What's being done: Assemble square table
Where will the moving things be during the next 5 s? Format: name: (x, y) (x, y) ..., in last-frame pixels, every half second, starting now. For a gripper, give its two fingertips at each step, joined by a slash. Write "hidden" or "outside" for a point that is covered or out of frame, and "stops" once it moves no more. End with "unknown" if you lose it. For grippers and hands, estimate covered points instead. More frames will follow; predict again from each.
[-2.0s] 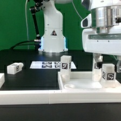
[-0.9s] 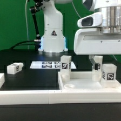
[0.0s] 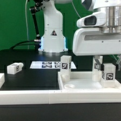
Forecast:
white table leg: (109, 75) (109, 75) (108, 75) (108, 75) (108, 75) (108, 75) (108, 75) (108, 75) (108, 75) (107, 75) (103, 75)
white square tabletop: (89, 85) (89, 85) (89, 84) (89, 84) (88, 84) (88, 84) (88, 84) (88, 84) (88, 84) (87, 84) (84, 83)
gripper: (103, 70)/(114, 70) (103, 70)/(114, 70) (103, 69)/(113, 70) (105, 68)/(111, 70) (106, 68)/(110, 70) (102, 67)/(115, 72) (100, 68)/(119, 71) (97, 69)/(120, 70) (96, 69)/(119, 69) (100, 70)/(111, 69) (100, 69)/(110, 70)

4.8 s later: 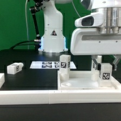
white table leg: (105, 75) (99, 75) (92, 74) (93, 74) stops
white square tabletop: (86, 83) (81, 82) (76, 80) (76, 81) stops
white table leg: (65, 67) (65, 66) (66, 63) (64, 65) stops
gripper: (101, 69)/(111, 69) (95, 69)/(105, 70) (88, 68)/(97, 70) (83, 63)/(104, 66) (80, 62)/(102, 64) (66, 52)/(87, 53) (46, 51)/(67, 52) (31, 51)/(50, 52) (9, 52)/(27, 54) outside/(16, 53) outside/(14, 57)

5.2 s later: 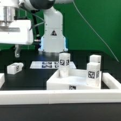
gripper: (0, 56)/(14, 57) (0, 56)/(14, 58) outside/(13, 62) (1, 61)/(14, 63) outside/(12, 63) (2, 62)/(14, 63) (3, 63)/(16, 64) (6, 68)/(19, 68) (8, 66)/(21, 67) (7, 68)/(19, 69) (11, 68)/(16, 69)

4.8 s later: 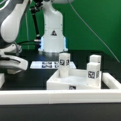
white table leg: (15, 68) (16, 66) (18, 60) (18, 63) (25, 61) (30, 63) (37, 61) (44, 58) (48, 60) (54, 60) (56, 61)
gripper: (10, 68)/(16, 69) (11, 66)/(17, 66) (14, 58)/(20, 60) (11, 62)/(18, 63) (19, 60)/(26, 62) (24, 60)/(31, 62) (29, 56)/(38, 57) (40, 53)/(49, 55) (44, 54)/(53, 55) (51, 54)/(60, 55) (52, 55)/(62, 55)

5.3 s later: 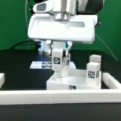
white table leg: (58, 62) (56, 63) (55, 64) (55, 65) (54, 64) (55, 64) (56, 64) (56, 66) (56, 68) (56, 69) (55, 70)
gripper: (54, 55)/(63, 56) (53, 56)/(63, 56) (51, 57)/(61, 58) (51, 58)/(61, 59) (52, 57)/(61, 58) (52, 56)/(61, 57) (53, 57)/(62, 58) (53, 59)/(62, 60) (53, 62)/(62, 63) (53, 64)/(62, 66) (49, 64)/(66, 66)

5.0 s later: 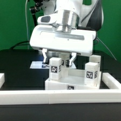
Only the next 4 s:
gripper: (49, 64)/(66, 66) (45, 62)/(66, 65) (44, 58)/(65, 60) (41, 62)/(61, 64) (43, 62)/(63, 64) (48, 63)/(63, 64) (51, 63)/(60, 64) (51, 63)/(57, 65) (54, 63)/(55, 65)

